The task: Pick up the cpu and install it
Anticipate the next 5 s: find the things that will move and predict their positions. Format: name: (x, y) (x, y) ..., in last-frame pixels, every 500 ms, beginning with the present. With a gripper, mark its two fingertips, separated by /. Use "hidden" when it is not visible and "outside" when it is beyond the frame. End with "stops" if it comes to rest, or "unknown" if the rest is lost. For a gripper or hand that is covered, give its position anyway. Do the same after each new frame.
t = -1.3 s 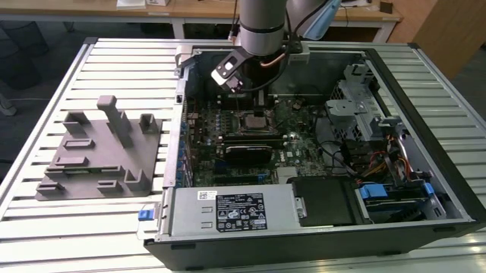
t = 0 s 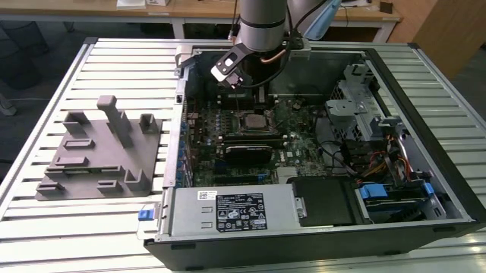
gripper: (258, 116)/(258, 116) (258, 116)/(258, 115) (258, 115)/(258, 115) (259, 114)/(259, 114) (259, 115)/(259, 115) (259, 115)/(259, 115) (259, 112)/(259, 112) (261, 112)/(261, 112) (266, 112)/(266, 111) (267, 107)/(267, 107) (267, 107)/(267, 107)

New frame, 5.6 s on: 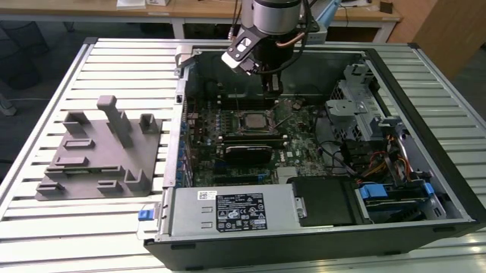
gripper: (267, 107)/(267, 107) (267, 107)/(267, 107) (270, 107)/(270, 106) (275, 107)/(275, 106) (276, 105)/(276, 105) (282, 105)/(282, 105) (287, 105)/(287, 105) (290, 105)/(290, 105) (292, 106)/(292, 105) (295, 106)/(295, 106) (297, 106)/(297, 106)

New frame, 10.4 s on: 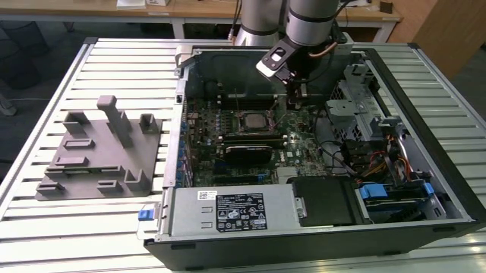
metal CPU socket lever: (280, 120) (279, 119) (277, 118) (275, 118) (273, 118) (271, 119) (269, 119) (267, 120) (265, 121) stops
gripper: (288, 111)/(288, 111) (286, 111)/(286, 111) (284, 111)/(284, 111) (280, 111)/(280, 111) (276, 111)/(275, 111) (269, 112)/(269, 112) (263, 113)/(263, 113) (261, 114)/(261, 114) (259, 115)/(259, 115) (256, 116)/(256, 116) (253, 117)/(253, 117)

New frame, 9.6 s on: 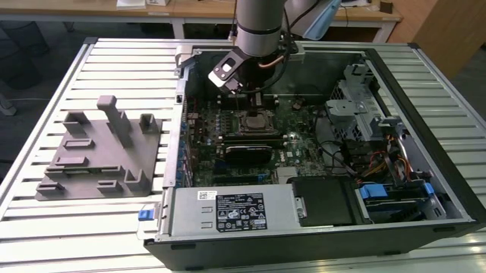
gripper: (252, 118)/(252, 118) (253, 119)/(253, 119) (256, 119)/(256, 119) (259, 119)/(259, 119) (260, 119)/(260, 119) (260, 118)/(260, 118) (260, 116)/(260, 116) (260, 114)/(260, 114) (260, 113)/(260, 113) (261, 110)/(261, 110) (262, 104)/(262, 104)

